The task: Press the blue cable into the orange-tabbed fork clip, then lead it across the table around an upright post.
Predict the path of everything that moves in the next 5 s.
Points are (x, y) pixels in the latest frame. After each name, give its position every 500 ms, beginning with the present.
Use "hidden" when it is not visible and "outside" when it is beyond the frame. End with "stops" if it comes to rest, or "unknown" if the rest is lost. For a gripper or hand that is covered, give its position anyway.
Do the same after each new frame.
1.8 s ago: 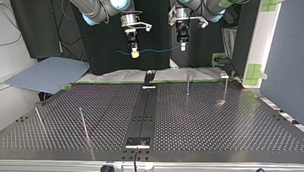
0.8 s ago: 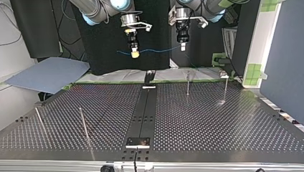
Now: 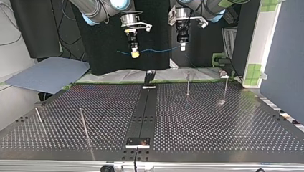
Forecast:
blue cable: (158, 51) (158, 51) (158, 51) (158, 51) (160, 51) (164, 48) (164, 47) (163, 45) (161, 52) (162, 54) (164, 56)
robot's right gripper: (136, 55) (136, 55) (136, 55) (136, 55) (136, 55) (140, 49) (140, 49) (140, 49) (137, 56) (139, 57) (143, 60)

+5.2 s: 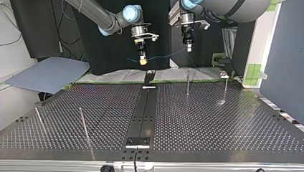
blue cable: (165, 57) (169, 61) (170, 65) (171, 70) (171, 75) (171, 74) (171, 73) (171, 73) (171, 74) (171, 75) (169, 78)
robot's left gripper: (189, 51) (192, 58) (198, 57) (198, 62) (198, 67) (197, 70) (198, 73) (199, 75) (198, 76) (199, 78) (202, 86)
robot's right gripper: (144, 62) (147, 65) (150, 70) (150, 70) (150, 72) (149, 74) (149, 73) (148, 73) (148, 74) (148, 77) (141, 79)

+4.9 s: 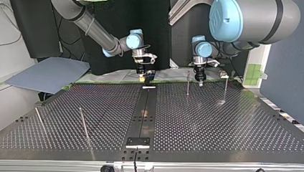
robot's left gripper: (201, 85) (203, 86) (201, 84) (198, 76) (196, 68) (194, 67) (191, 69) (191, 69) (191, 68) (190, 68) (183, 66)

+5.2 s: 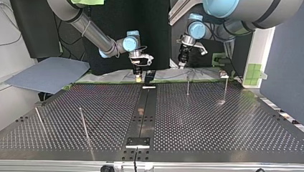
blue cable: (164, 79) (164, 78) (164, 78) (164, 79) (164, 82) (163, 84) (163, 84) (163, 85) (162, 88) (160, 94) (158, 99)
robot's left gripper: (181, 67) (178, 73) (181, 73) (180, 77) (179, 79) (179, 84) (181, 83) (181, 82) (181, 86) (181, 89) (181, 93)
robot's right gripper: (139, 79) (139, 79) (139, 79) (139, 79) (139, 79) (139, 79) (139, 79) (139, 79) (136, 83) (135, 89) (132, 96)

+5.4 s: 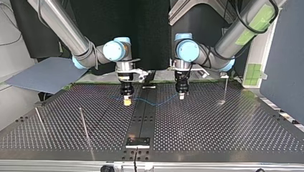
blue cable: (156, 104) (152, 115) (143, 123) (132, 129) (119, 132) (106, 133) (91, 131) (77, 128) (68, 131) (63, 133) (65, 128)
robot's left gripper: (182, 98) (180, 107) (176, 114) (167, 120) (157, 124) (147, 131) (134, 130) (122, 124) (110, 118) (104, 127) (102, 134)
robot's right gripper: (128, 101) (122, 109) (113, 117) (96, 124) (81, 126) (70, 125) (54, 126) (39, 128) (32, 131) (25, 131) (22, 129)

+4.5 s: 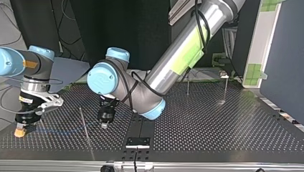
blue cable: (63, 133) (65, 128) (68, 124) (74, 124) (81, 122) (85, 122) (90, 121) (91, 119) (90, 116) (89, 114) (87, 114)
robot's left gripper: (104, 127) (102, 134) (108, 128) (110, 122) (112, 123) (115, 124) (118, 121) (115, 121) (116, 121) (118, 123) (119, 123)
robot's right gripper: (25, 131) (22, 129) (33, 127) (43, 122) (52, 115) (65, 108) (71, 102) (75, 95) (78, 88) (74, 82) (67, 78)

